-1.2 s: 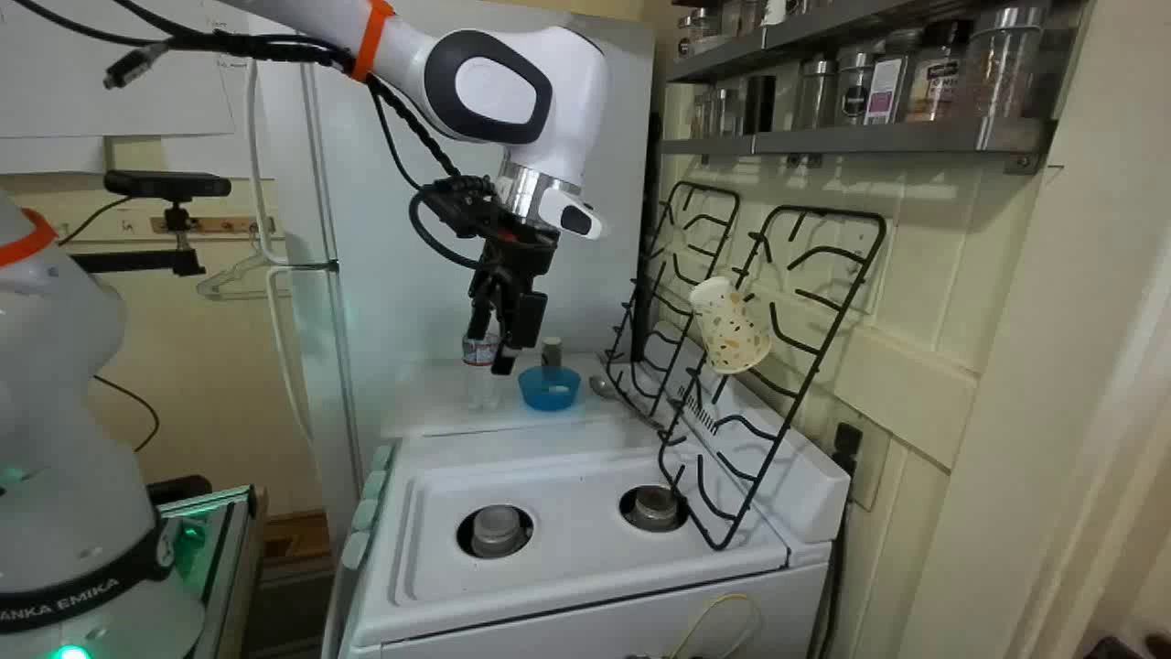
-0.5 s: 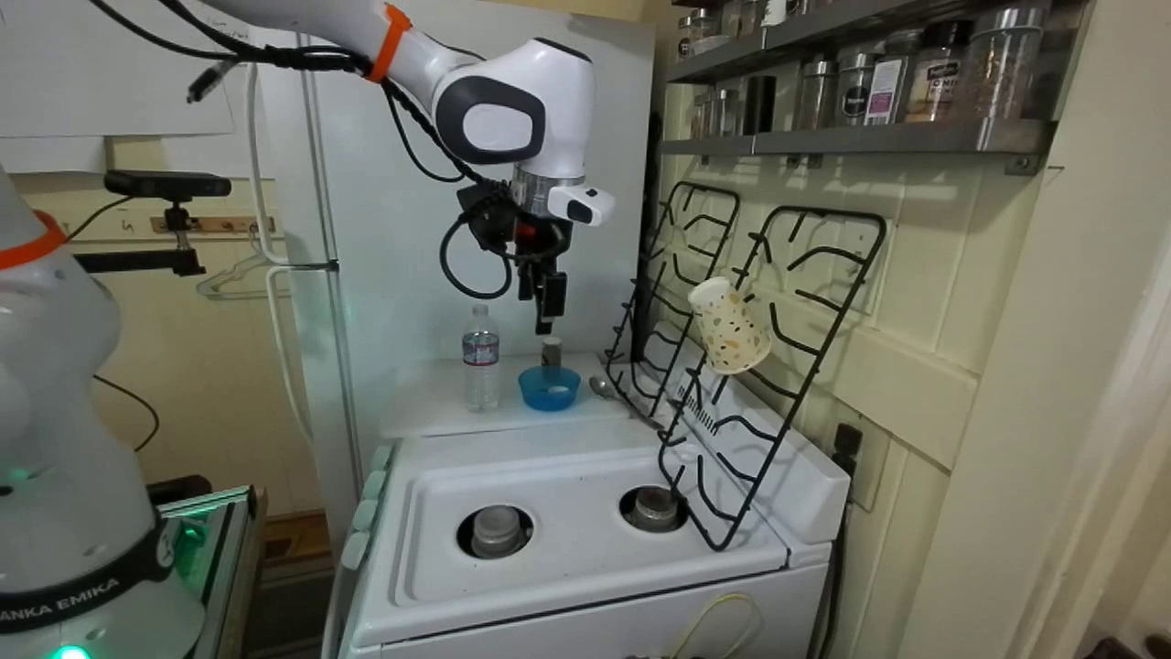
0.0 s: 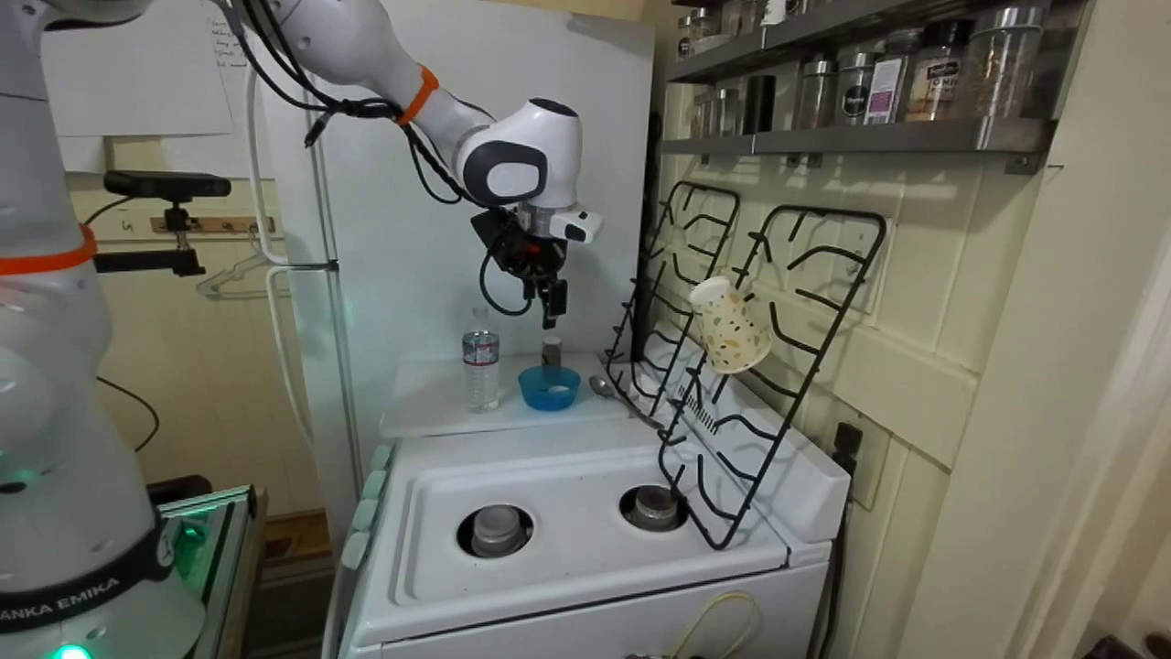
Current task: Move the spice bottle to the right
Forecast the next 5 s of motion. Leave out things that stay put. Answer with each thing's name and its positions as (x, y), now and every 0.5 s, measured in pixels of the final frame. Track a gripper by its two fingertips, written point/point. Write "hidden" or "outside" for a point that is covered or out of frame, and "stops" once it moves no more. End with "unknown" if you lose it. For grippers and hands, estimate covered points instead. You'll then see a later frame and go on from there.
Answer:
spice bottle with white cap: (551, 357) (551, 357) (551, 357) (551, 357) (551, 357) (551, 357) (550, 357) (549, 357) (559, 345) (570, 342) (579, 371)
gripper: (549, 328)/(530, 301) (560, 335)/(540, 310) (562, 334)/(542, 310) (554, 337)/(533, 315) (558, 348)/(537, 327) (560, 352)/(541, 334) (562, 354)/(549, 342) (560, 354)/(550, 344) (569, 342)/(559, 332) (581, 330)/(571, 320) (591, 369)/(585, 357)

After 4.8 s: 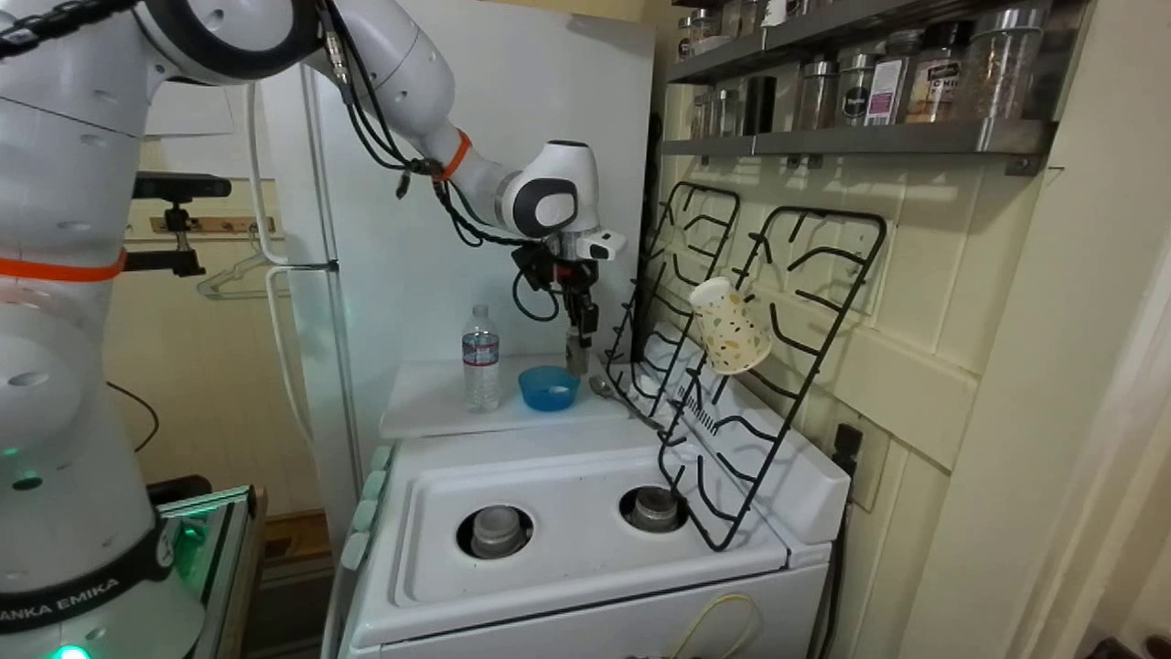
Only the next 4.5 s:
spice bottle with white cap: (576, 353) (582, 397) (565, 426) (563, 449) (573, 457) (574, 469) stops
gripper: (587, 347)/(578, 336) (590, 394)/(589, 379) (570, 427)/(576, 411) (567, 445)/(577, 429) (574, 451)/(587, 437) (574, 463)/(589, 448) (572, 472)/(589, 457) (567, 473)/(600, 444) (580, 429)/(606, 393) unknown

